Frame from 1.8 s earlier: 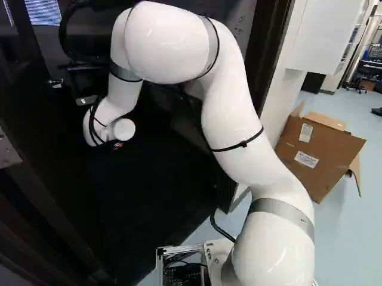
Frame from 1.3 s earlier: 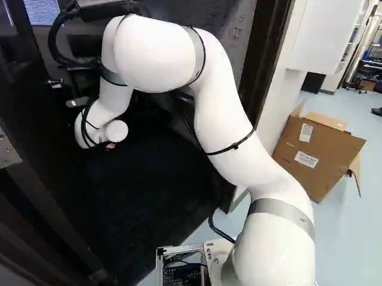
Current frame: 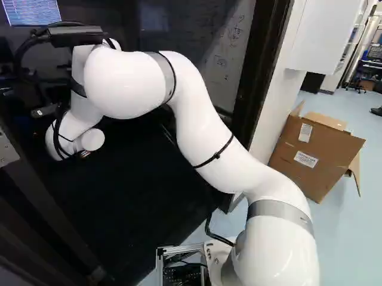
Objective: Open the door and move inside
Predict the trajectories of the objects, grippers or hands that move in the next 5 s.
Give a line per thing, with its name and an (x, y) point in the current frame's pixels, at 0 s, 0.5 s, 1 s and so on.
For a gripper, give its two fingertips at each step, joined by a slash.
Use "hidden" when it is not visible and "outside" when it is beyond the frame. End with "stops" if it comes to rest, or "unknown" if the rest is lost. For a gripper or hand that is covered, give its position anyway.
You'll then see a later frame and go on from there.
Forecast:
dark brown door with metal handle: (29, 182) (30, 190) (32, 199) (33, 206) stops
robot's right gripper: (38, 133)/(69, 121) (50, 131)/(81, 121) (65, 129)/(95, 121) (79, 127)/(108, 121) (89, 128)/(118, 122) (99, 129)/(127, 123) (108, 130)/(137, 124) (119, 131)/(147, 126) (130, 131)/(157, 126) (140, 130)/(166, 126) (147, 131)/(173, 126)

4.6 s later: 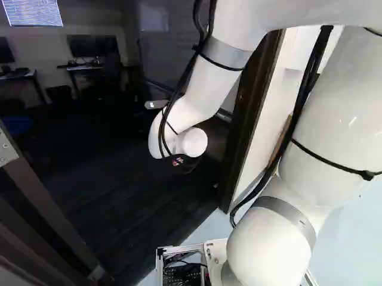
dark brown door with metal handle: (33, 206) (33, 206) (33, 206) (33, 206) (33, 206) (33, 206) (35, 202) (39, 186) (70, 133) (98, 117) (100, 118)
robot's right gripper: (141, 130)/(168, 126) (148, 131)/(174, 126) (155, 133)/(180, 126) (163, 133)/(188, 126) (174, 132)/(199, 126) (184, 131)/(209, 127) stops

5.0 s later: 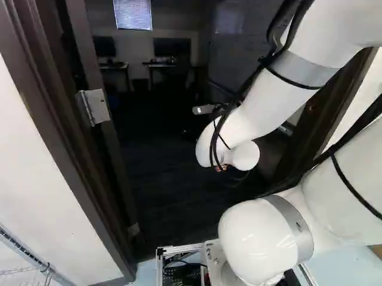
dark brown door with metal handle: (100, 118) (85, 122) (66, 128) (55, 142) (47, 166) (44, 173) (39, 182) (36, 197) (33, 214) (30, 224) (27, 241)

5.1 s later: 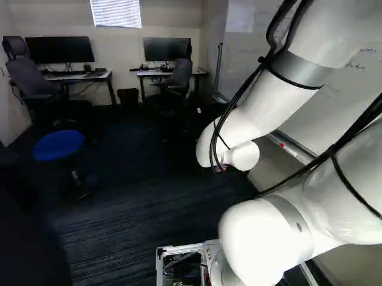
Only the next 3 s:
dark brown door with metal handle: (27, 245) (23, 262) (18, 275) (12, 282) hidden hidden hidden

